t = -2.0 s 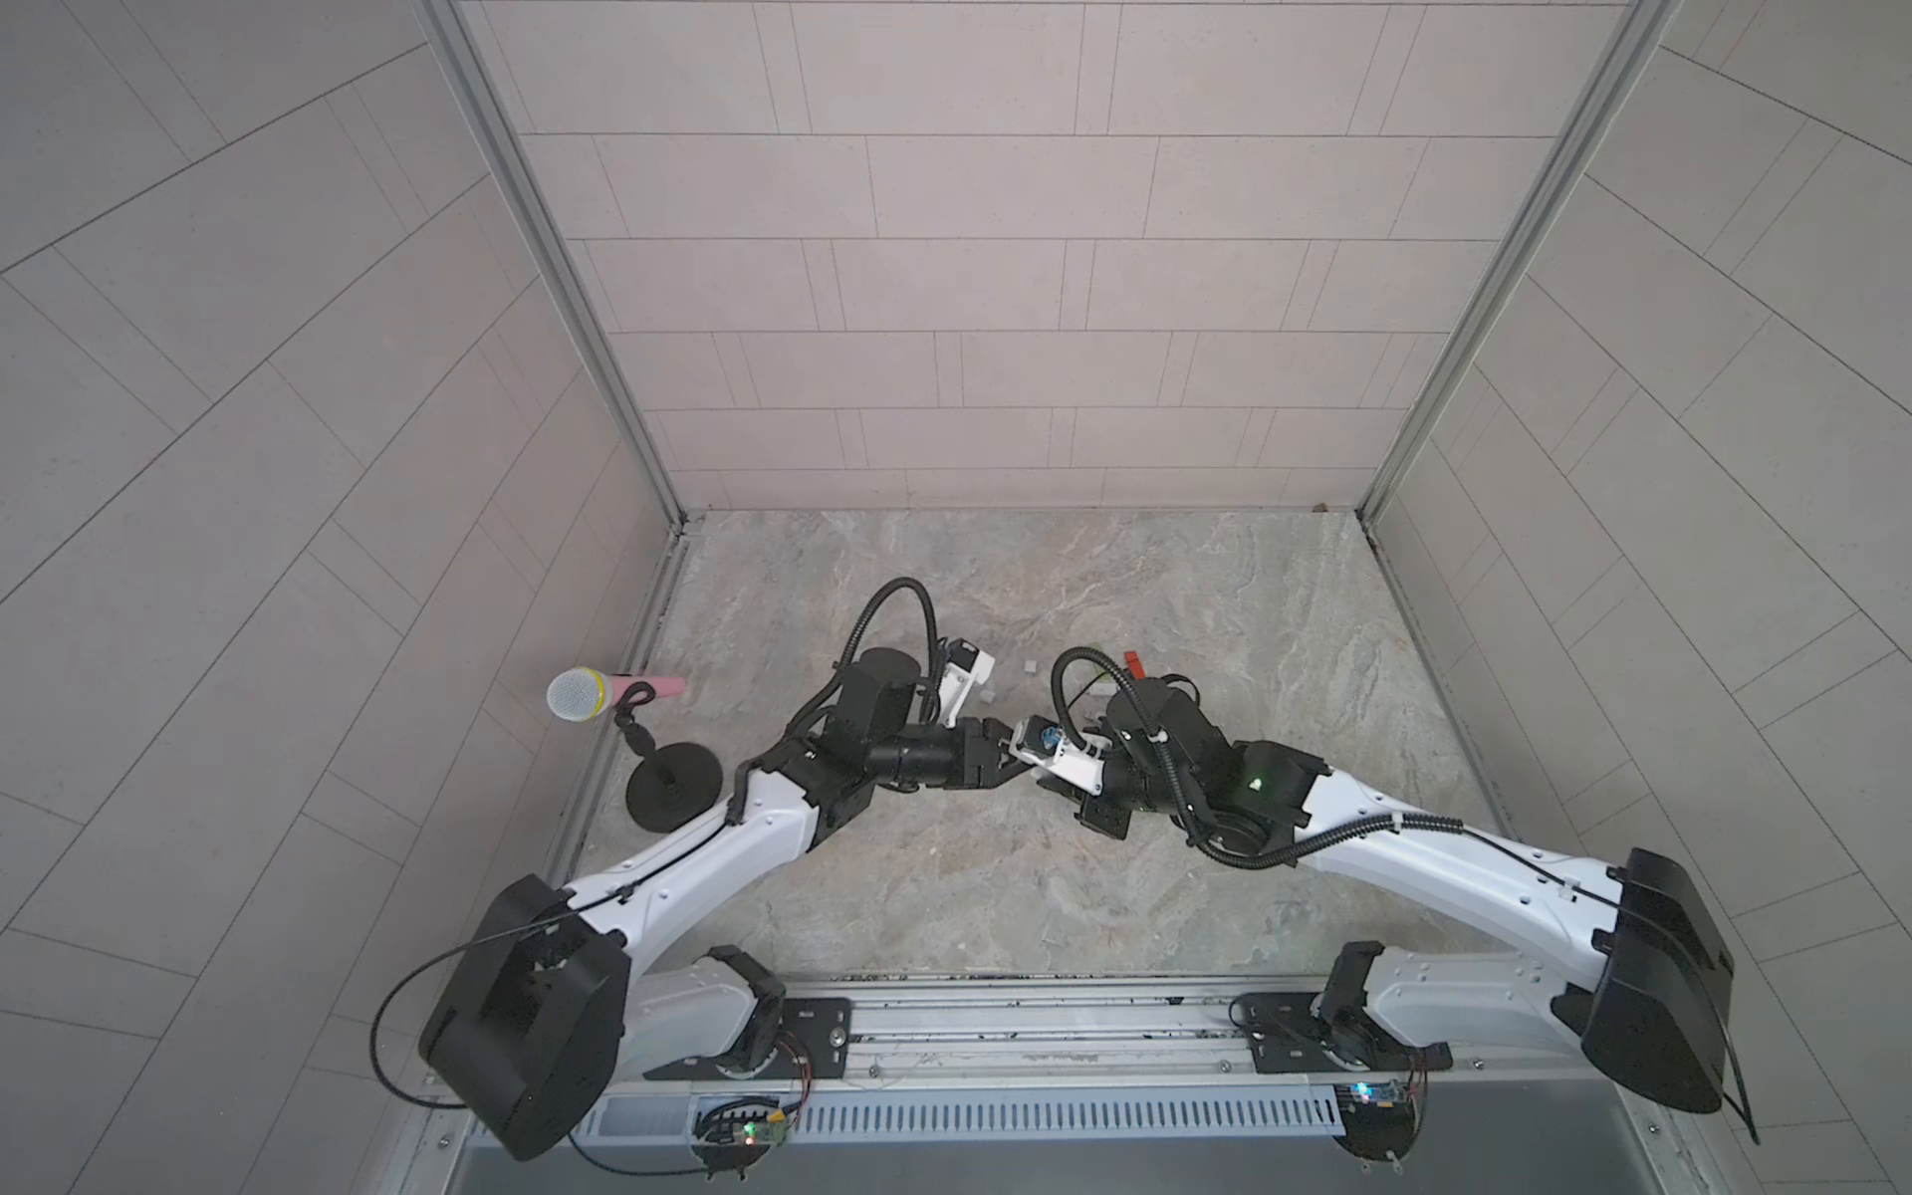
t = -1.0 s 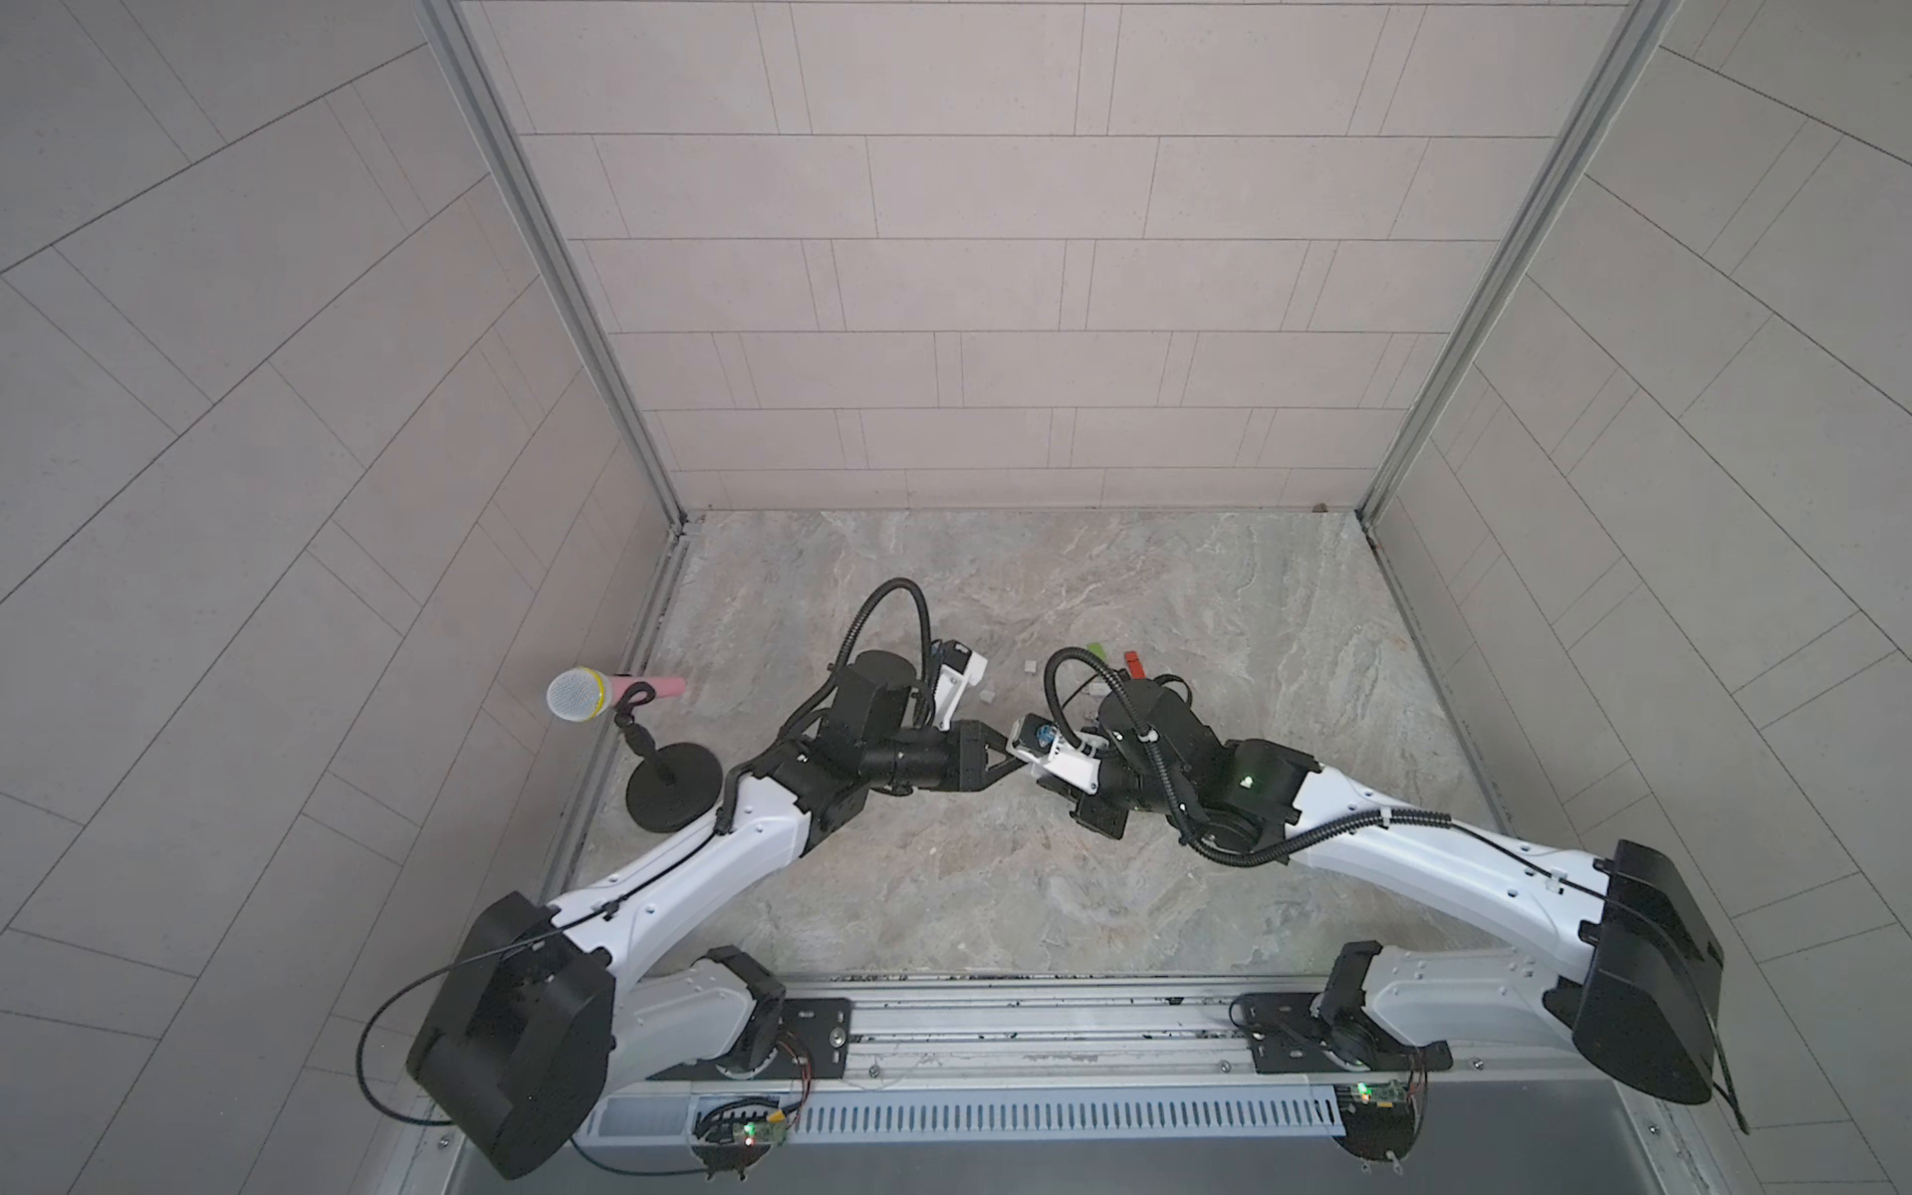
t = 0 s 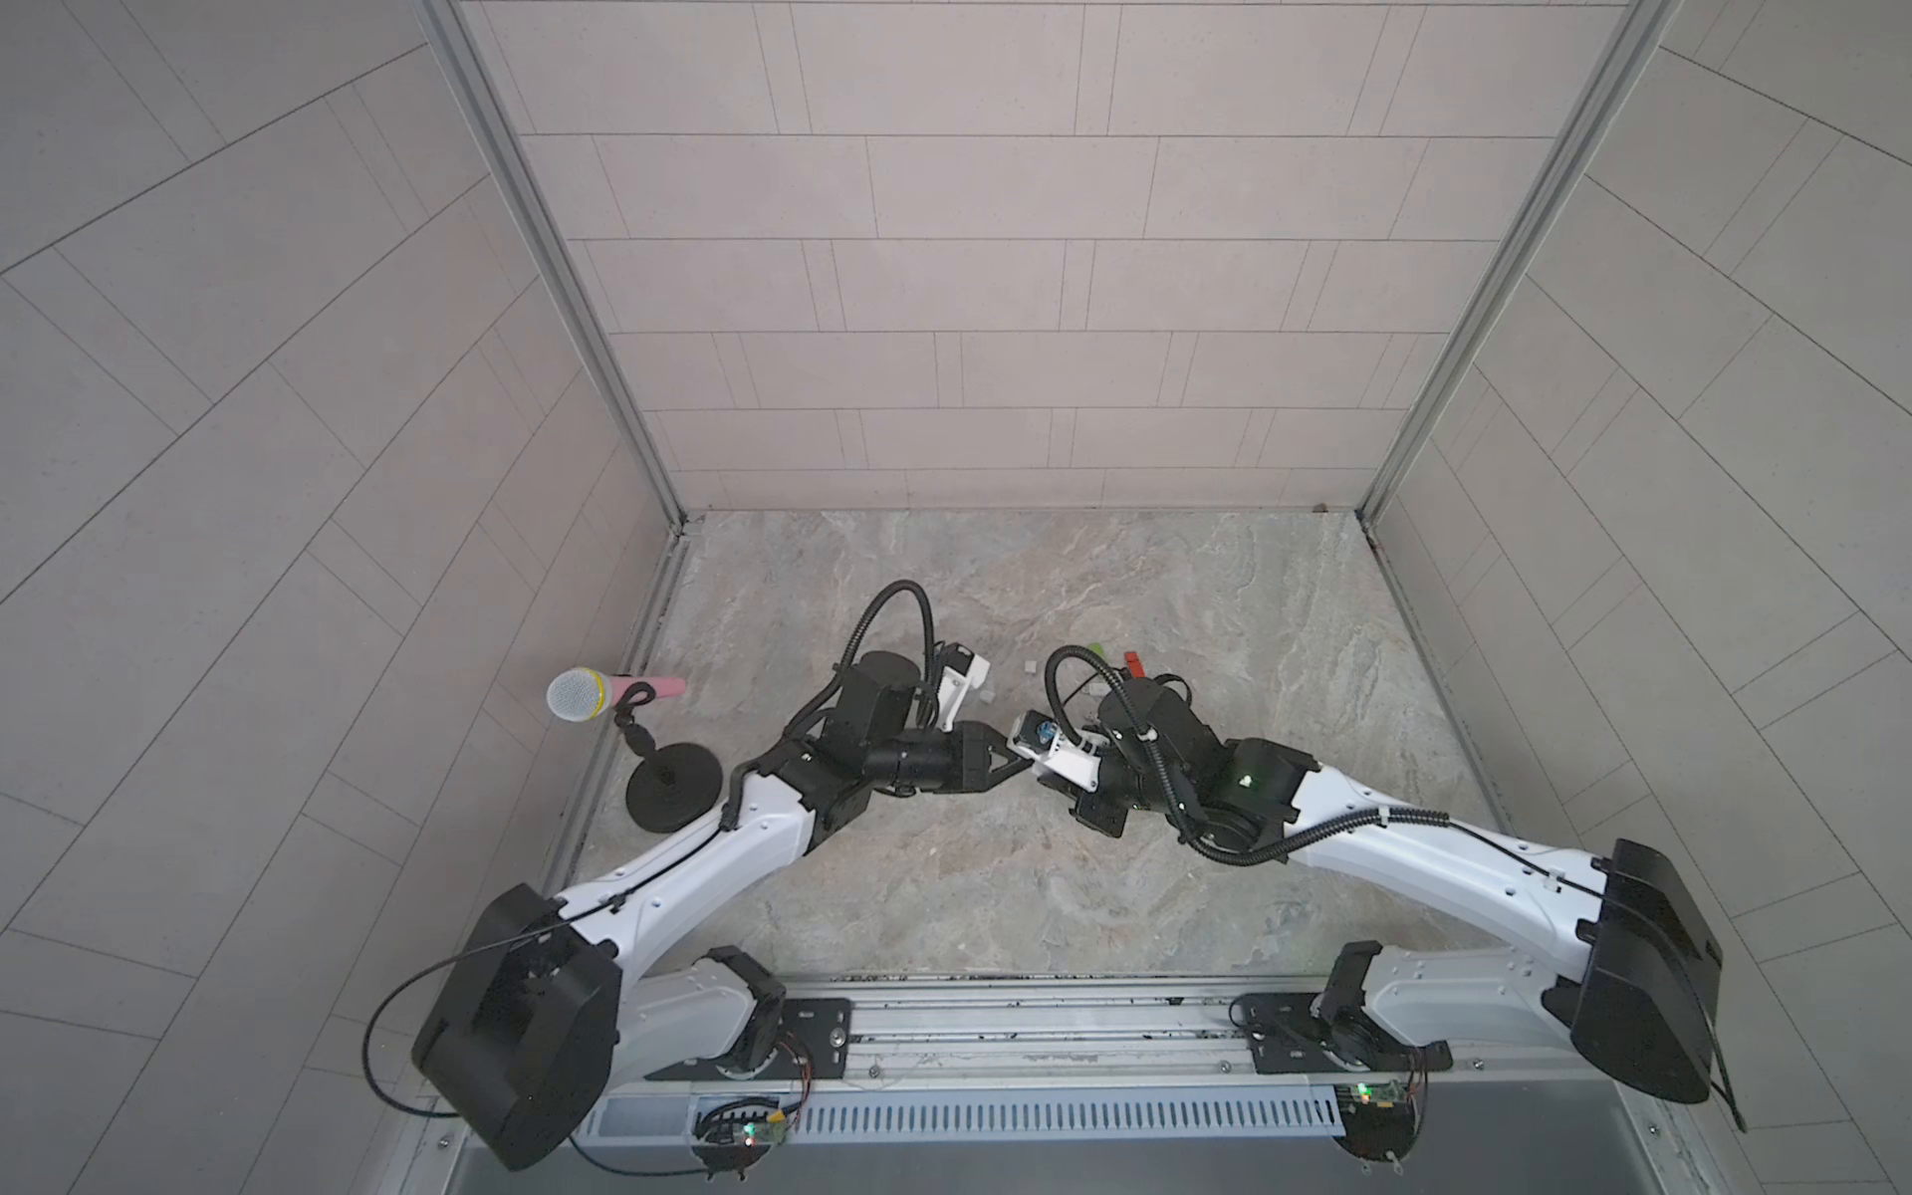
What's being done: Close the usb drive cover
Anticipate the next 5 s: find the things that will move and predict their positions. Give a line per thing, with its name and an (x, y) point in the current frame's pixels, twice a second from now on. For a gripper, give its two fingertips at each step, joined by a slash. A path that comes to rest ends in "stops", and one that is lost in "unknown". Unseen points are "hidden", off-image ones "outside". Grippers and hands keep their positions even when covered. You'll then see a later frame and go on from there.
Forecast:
pale green usb drive: (1031, 765) hidden hidden hidden (1156, 684) (1159, 684) (1159, 685) (1159, 687) (1159, 687) hidden hidden
left gripper: (1031, 762)/(1031, 768) (1034, 759)/(1034, 768) (1019, 747)/(1019, 759) (1004, 736)/(1004, 749) (986, 731)/(986, 748) (980, 732)/(980, 749) (979, 731)/(979, 747) (977, 729)/(977, 747) (948, 729)/(953, 747) (922, 734)/(928, 752) (918, 732)/(926, 750)
right gripper: (1037, 780)/(1043, 768) (1037, 777)/(1043, 771) (1077, 748)/(1084, 743) (1117, 719)/(1125, 716) (1150, 684)/(1159, 681) (1155, 676)/(1165, 673) (1152, 677)/(1165, 674) (1151, 673)/(1165, 670) (1088, 687)/(1101, 681) (1008, 697)/(1020, 691) (980, 697)/(994, 691)

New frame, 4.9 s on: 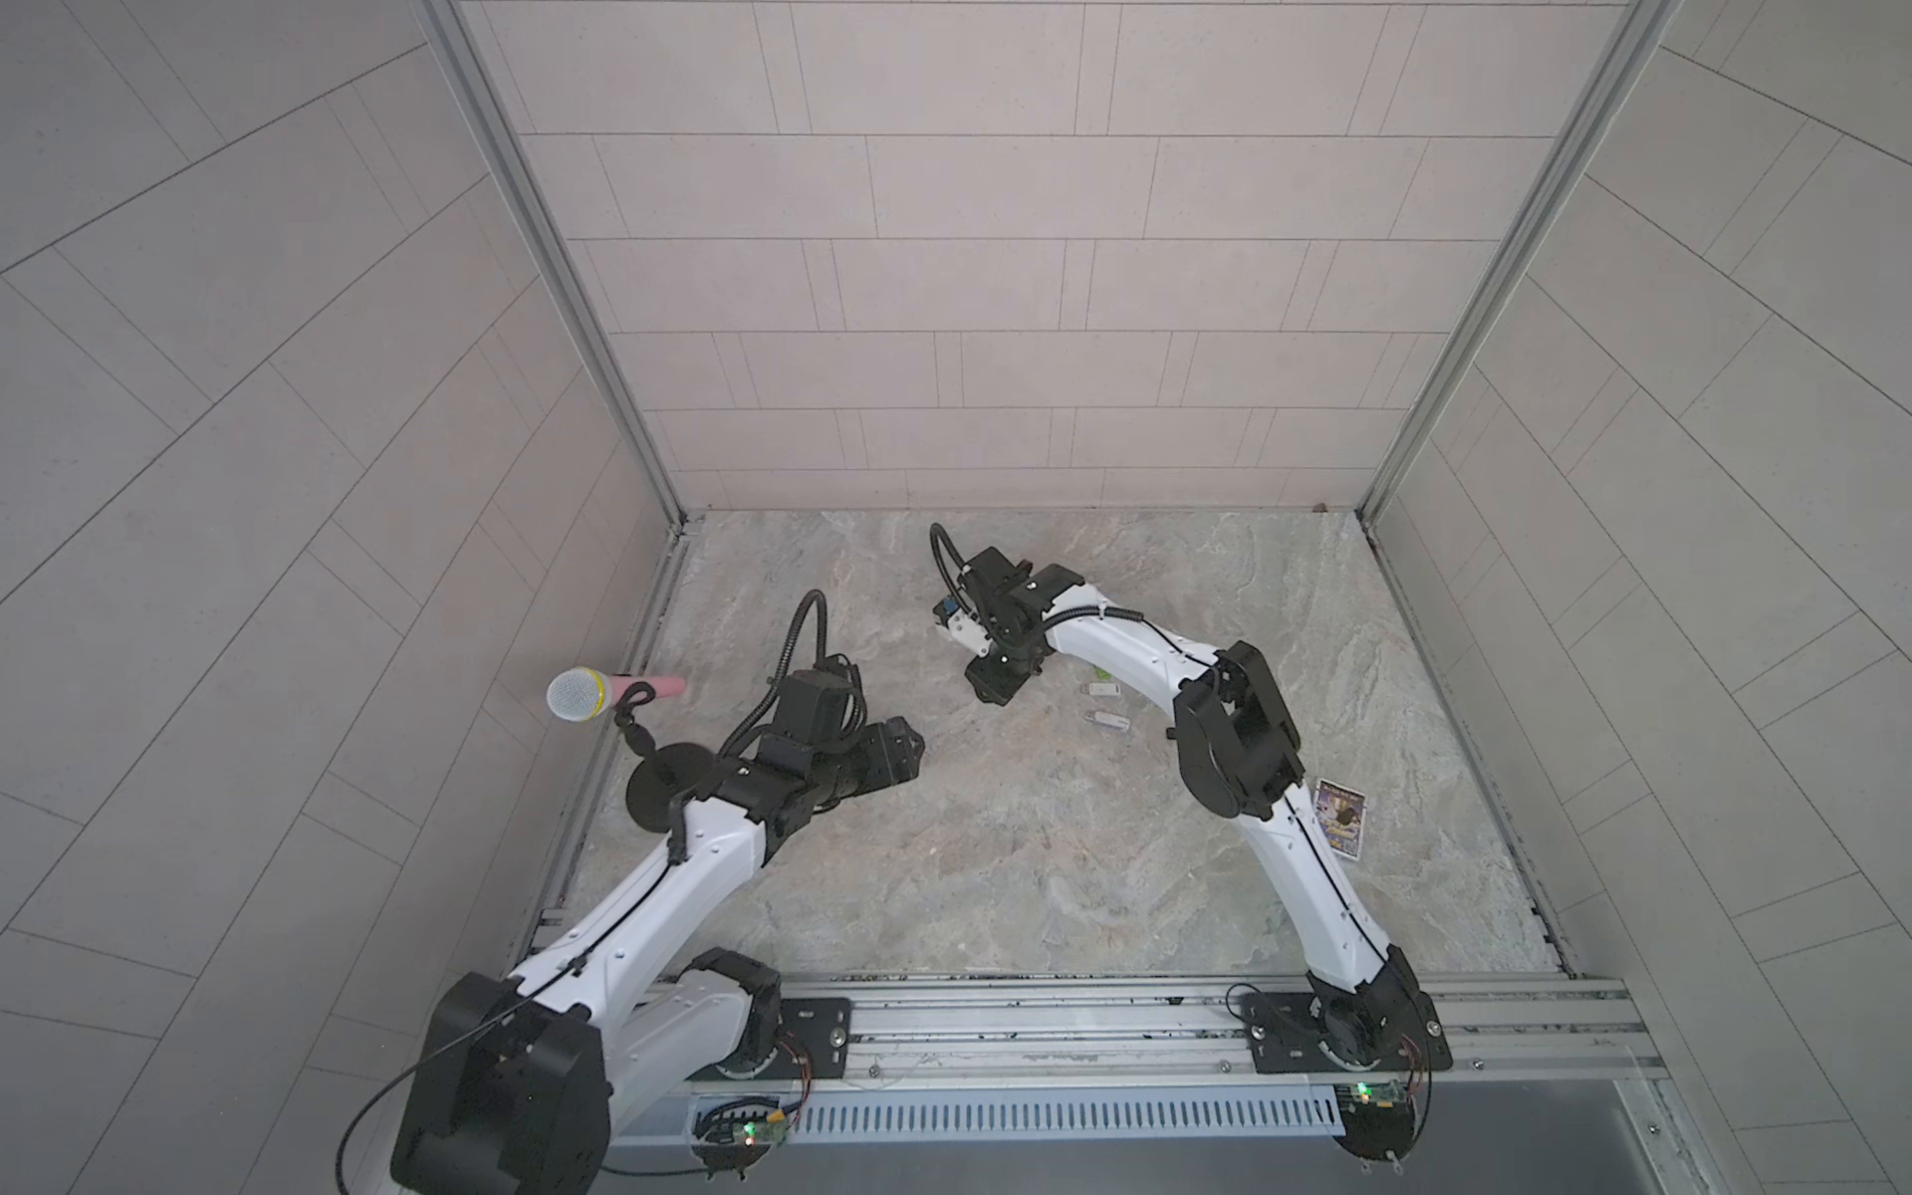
left gripper: (917, 732)/(926, 750) (920, 732)/(926, 750) (920, 735)/(926, 753) (920, 739)/(926, 757) (920, 743)/(926, 761) (920, 746)/(926, 762) (922, 745)/(928, 762) (927, 745)/(931, 762) (956, 754)/(958, 769) (1011, 770)/(1011, 783) (1044, 777)/(1044, 788)
right gripper: (980, 696)/(995, 690) (982, 699)/(992, 693) (999, 727)/(1007, 721) (1019, 762)/(1026, 756) (1039, 797)/(1045, 791) (1052, 811)/(1058, 805) (1050, 809)/(1055, 803) (1048, 809)/(1054, 803) (1054, 809)/(1059, 802) (1054, 800)/(1057, 792) (1047, 793)/(1050, 788)

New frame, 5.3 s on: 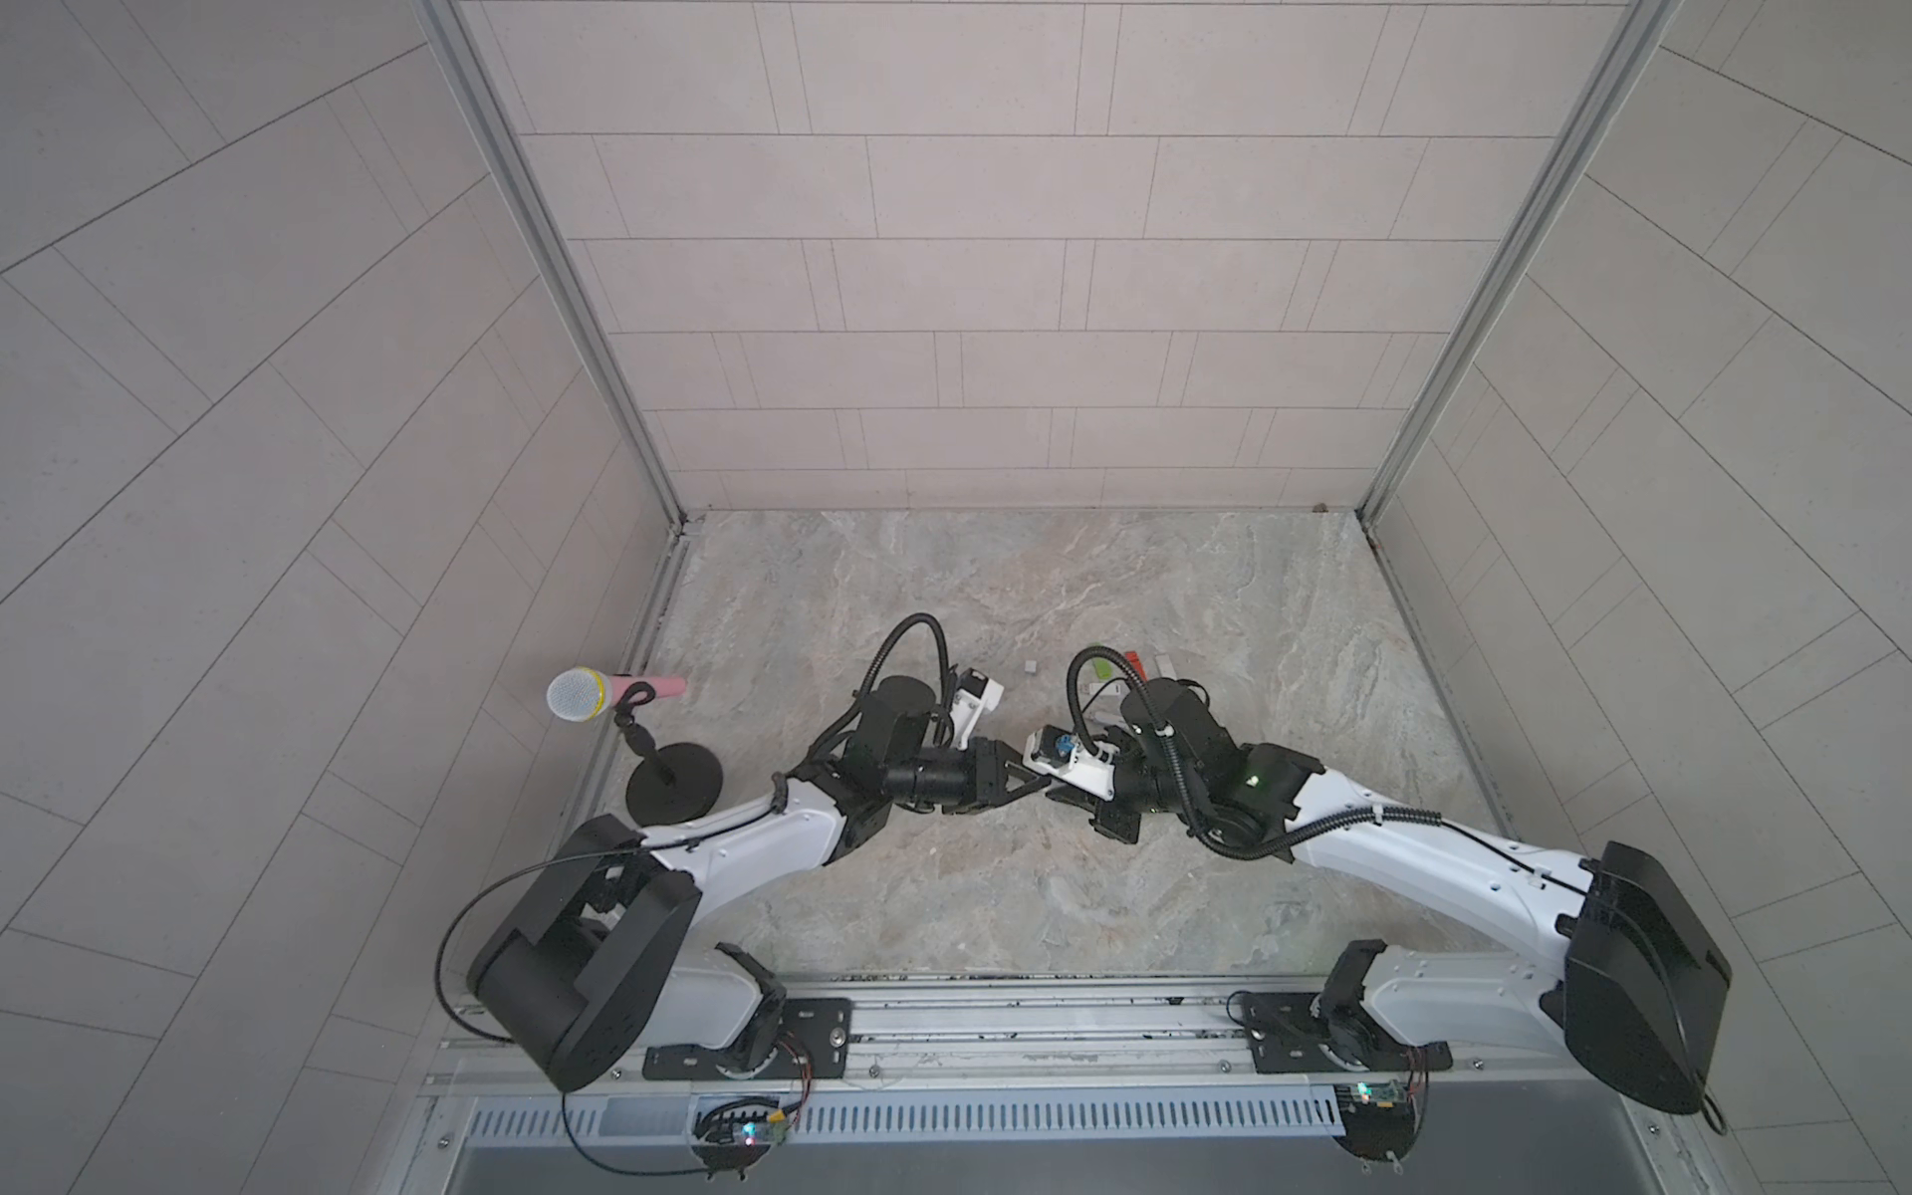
white usb drive: hidden hidden hidden (1111, 720) hidden hidden hidden hidden hidden (1049, 777) (1034, 777)
left gripper: (1052, 777)/(1052, 786) (1055, 774)/(1055, 780) (1055, 774)/(1055, 780) (1001, 738)/(1001, 747) (992, 746)/(992, 755) (989, 751)/(989, 760) (988, 753)/(988, 762) (983, 753)/(983, 762) (983, 755)/(983, 764) (993, 762)/(993, 769) (1000, 766)/(1000, 772)
right gripper: (1046, 792)/(1049, 786) (1046, 789)/(1049, 783) (1046, 789)/(1052, 777) (1102, 729)/(1111, 720) (1100, 723)/(1111, 714) (1099, 723)/(1109, 712) (1096, 737)/(1102, 727) (1083, 783)/(1089, 777) (1077, 788)/(1083, 782) (1064, 791)/(1070, 785) (1043, 792)/(1050, 784)

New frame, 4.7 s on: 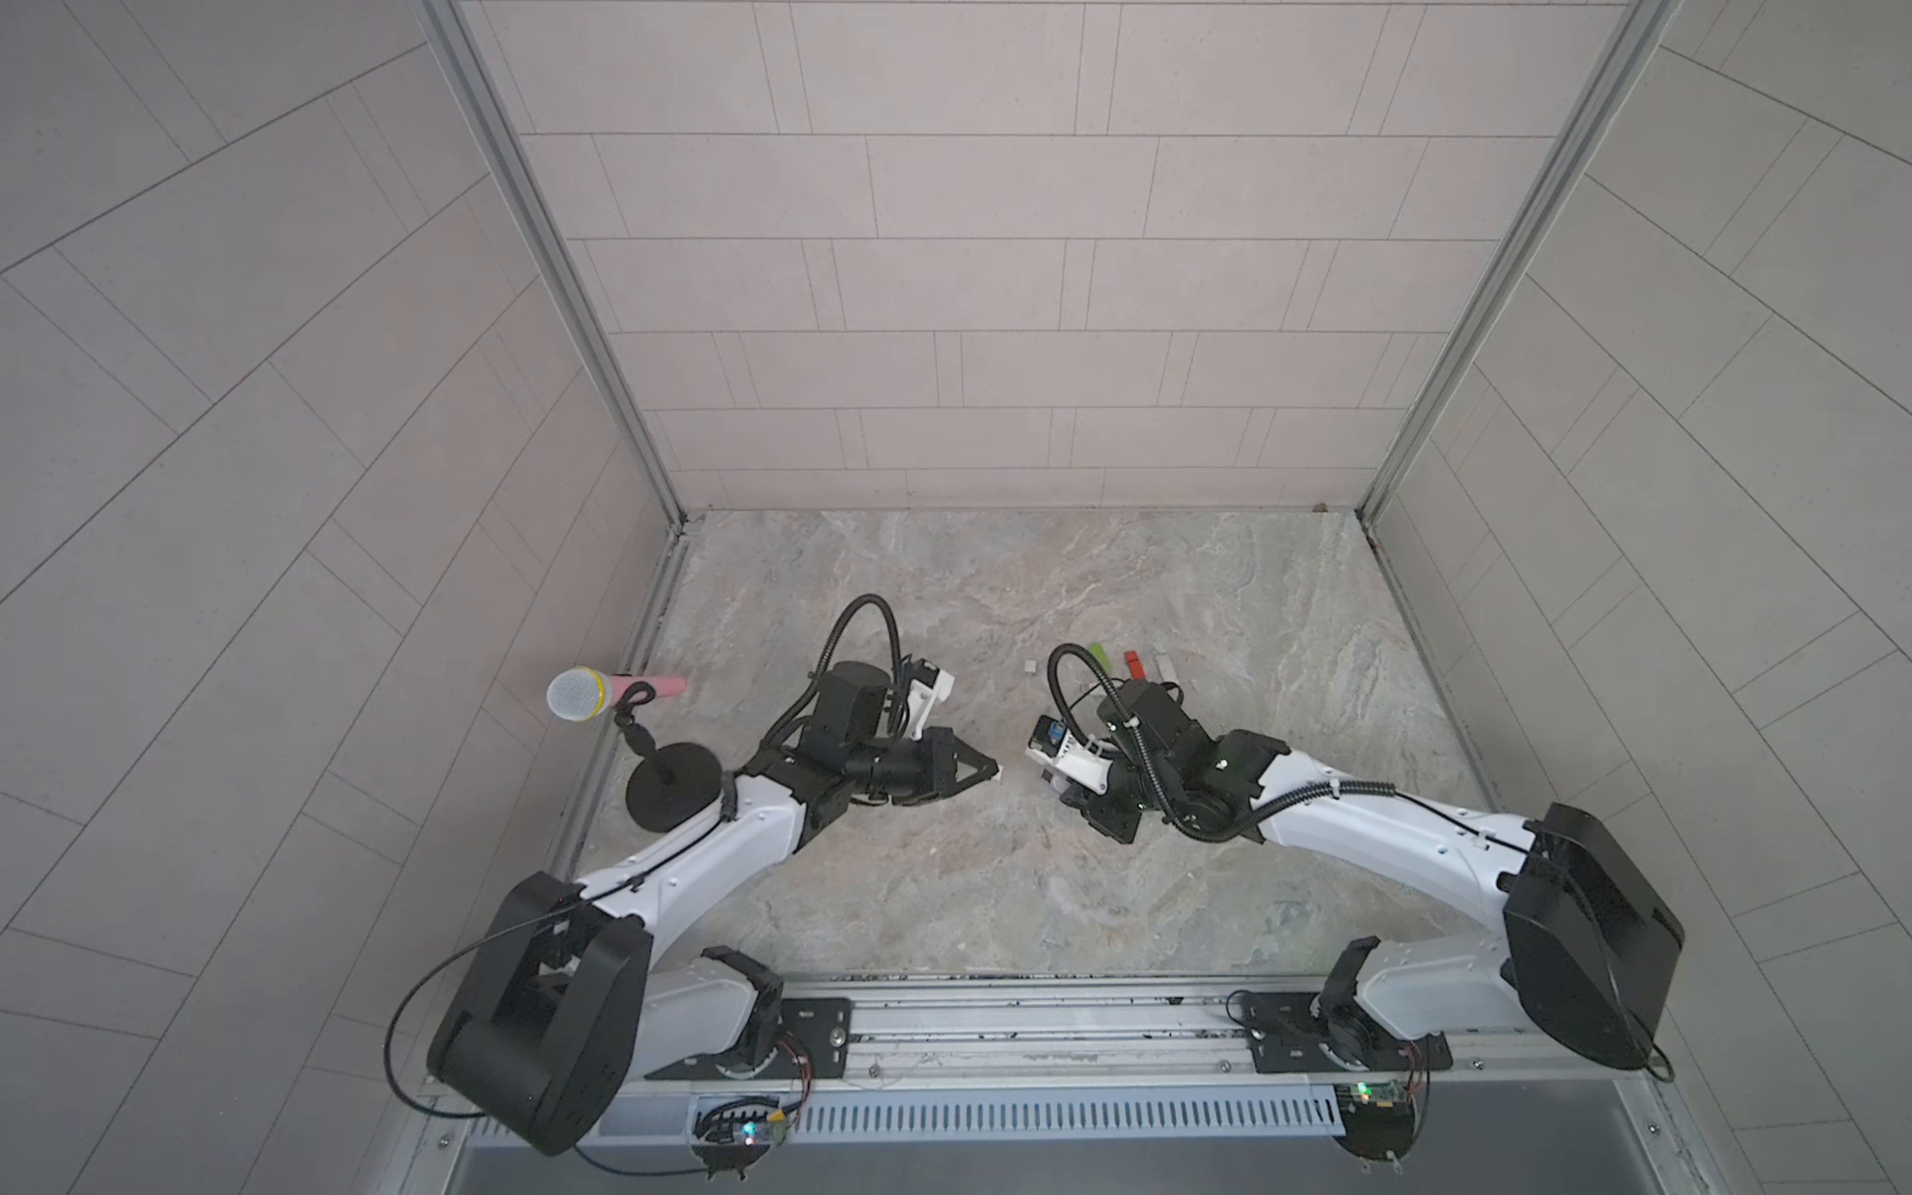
white usb drive: (1049, 777) (1025, 777) (1010, 777) (1005, 777) hidden hidden hidden hidden hidden hidden hidden
left gripper: (998, 765)/(998, 771) (1002, 767)/(1002, 773) (1004, 768)/(1004, 774) (1006, 768)/(1006, 774) (1010, 765)/(1010, 772) (1009, 758)/(1009, 767) (998, 747)/(998, 759) (988, 737)/(988, 751) (976, 734)/(976, 750) stops
right gripper: (1058, 792)/(1064, 786) (1034, 792)/(1040, 784) (1021, 792)/(1027, 783) (1020, 792)/(1026, 783) (1025, 789)/(1030, 780) (1049, 774)/(1056, 766) (1104, 746)/(1111, 740) (1158, 718)/(1166, 714) (1183, 703)/(1194, 700) (1183, 702)/(1198, 699) (1170, 719)/(1185, 716)

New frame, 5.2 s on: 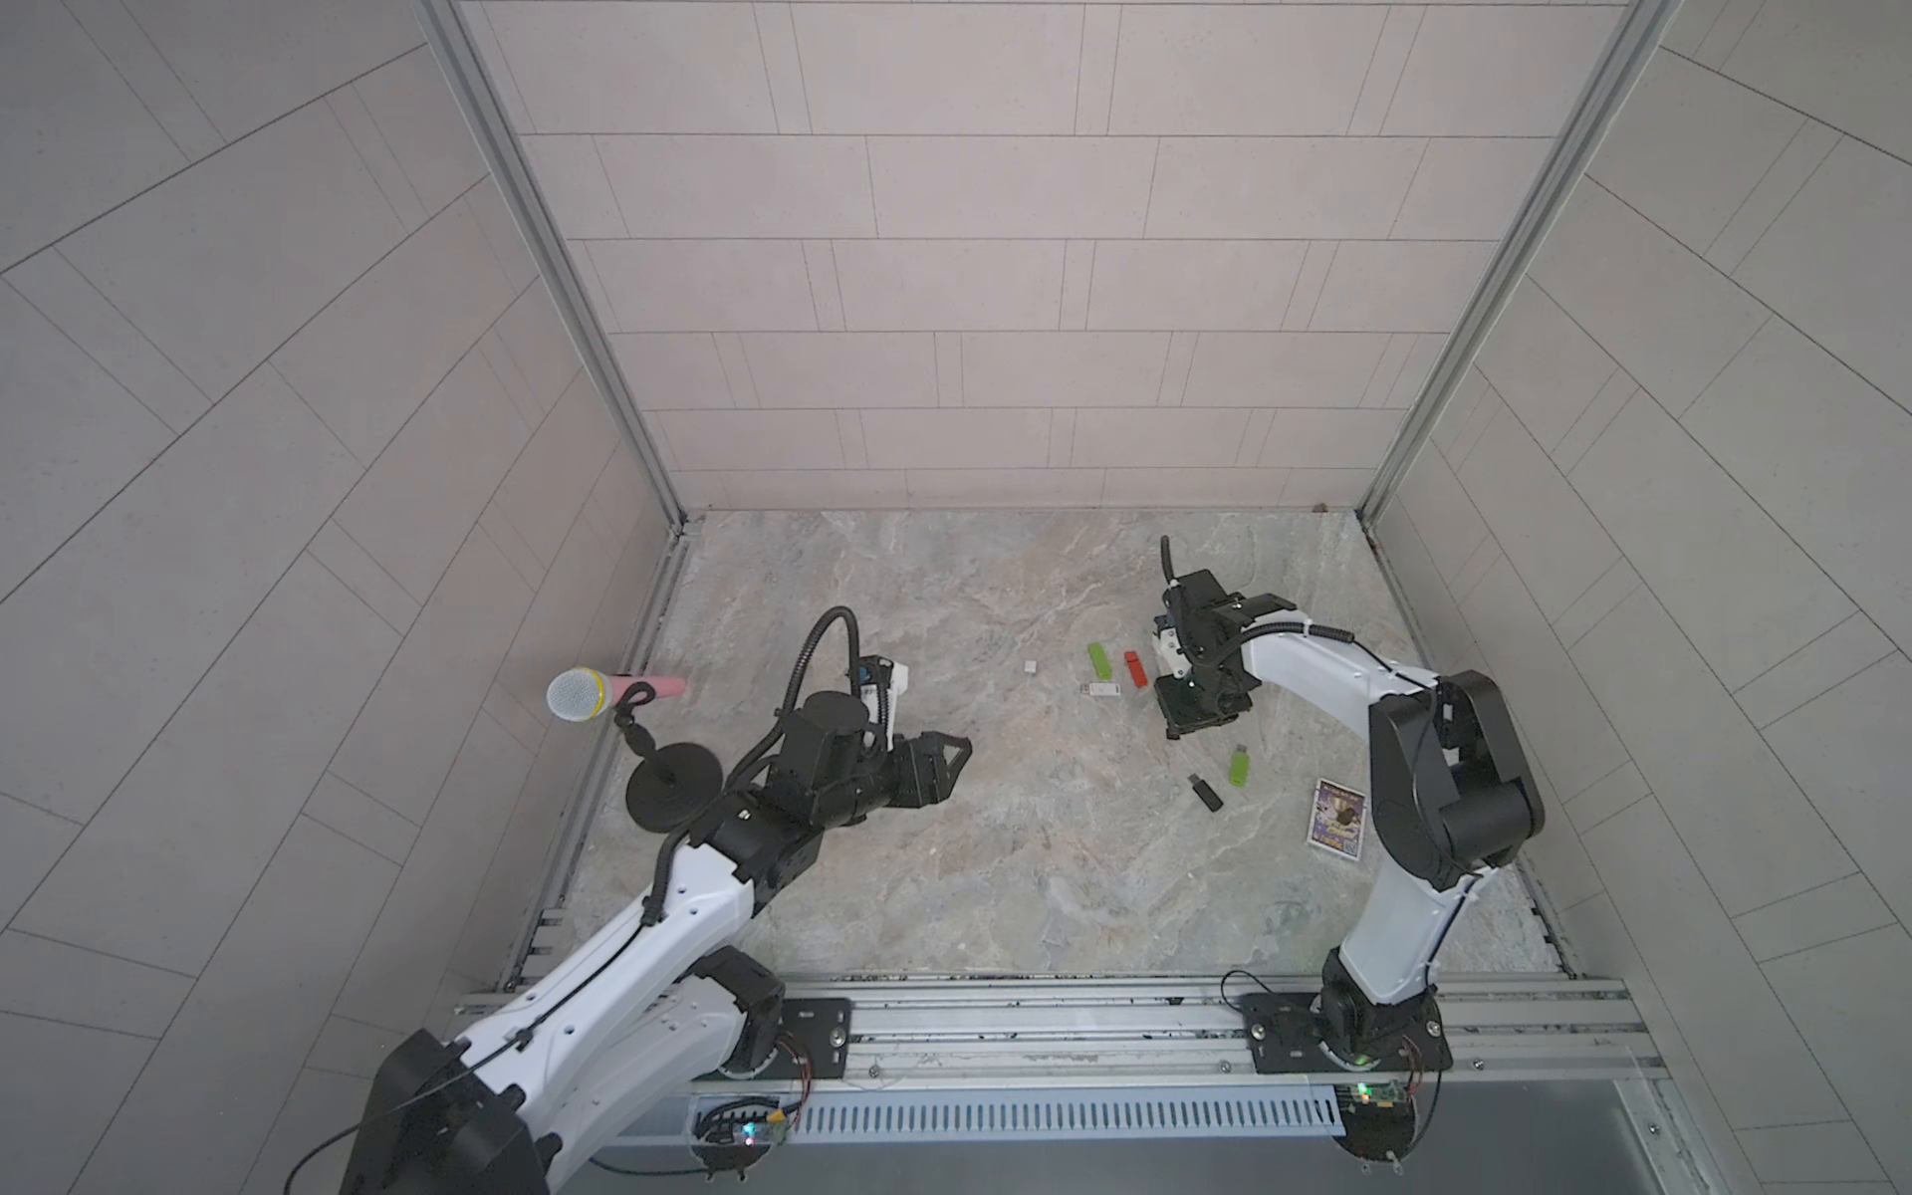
small black usb cap: (1171, 732) (1171, 732) (1171, 732) hidden hidden hidden hidden hidden hidden (1046, 795) (1040, 792)
left gripper: (971, 741)/(971, 756) (971, 741)/(971, 756) (968, 740)/(968, 756) (951, 738)/(952, 755) (934, 736)/(937, 754) (924, 736)/(927, 754) (927, 738)/(930, 756) (938, 742)/(941, 759) (975, 760)/(977, 775) (1023, 778)/(1023, 792) (1040, 783)/(1040, 795)
right gripper: (1165, 726)/(1180, 723) (1165, 731)/(1178, 726) (1158, 740)/(1169, 734) (1120, 762)/(1130, 756) (1083, 785)/(1090, 779) (1058, 801)/(1064, 795) (1061, 804)/(1067, 798) (1061, 803)/(1067, 796) (1060, 801)/(1065, 792) (1046, 799)/(1049, 790) (1038, 798)/(1043, 789)

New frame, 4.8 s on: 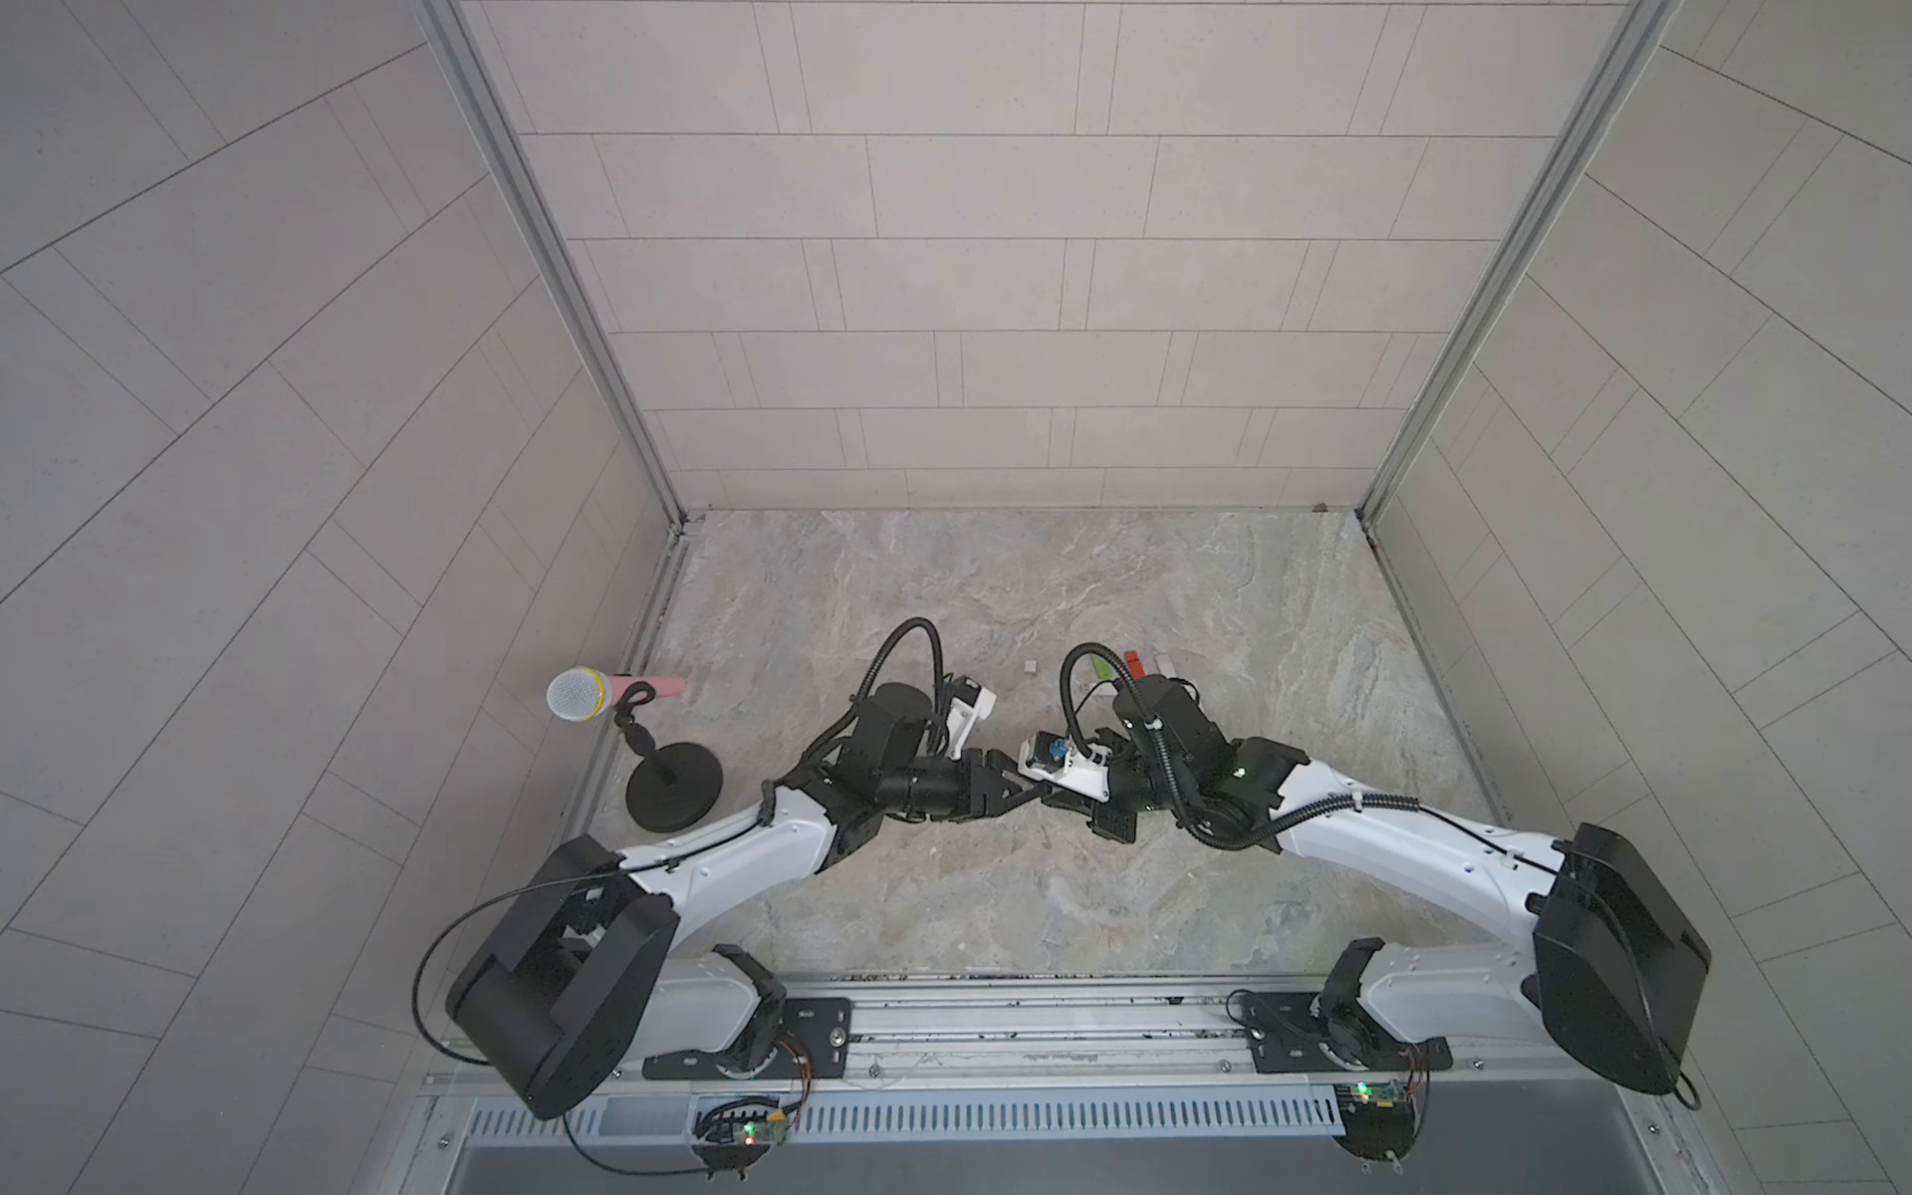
right gripper: (1040, 798)/(1043, 789) (1037, 798)/(1043, 789) (1037, 795)/(1043, 786) (1039, 795)/(1045, 786) (1052, 807)/(1058, 795) (1047, 805)/(1053, 793) (1043, 799)/(1049, 789) (1043, 798)/(1049, 789) (1043, 798)/(1049, 789) (1105, 735)/(1117, 726) (1192, 756)/(1204, 747)

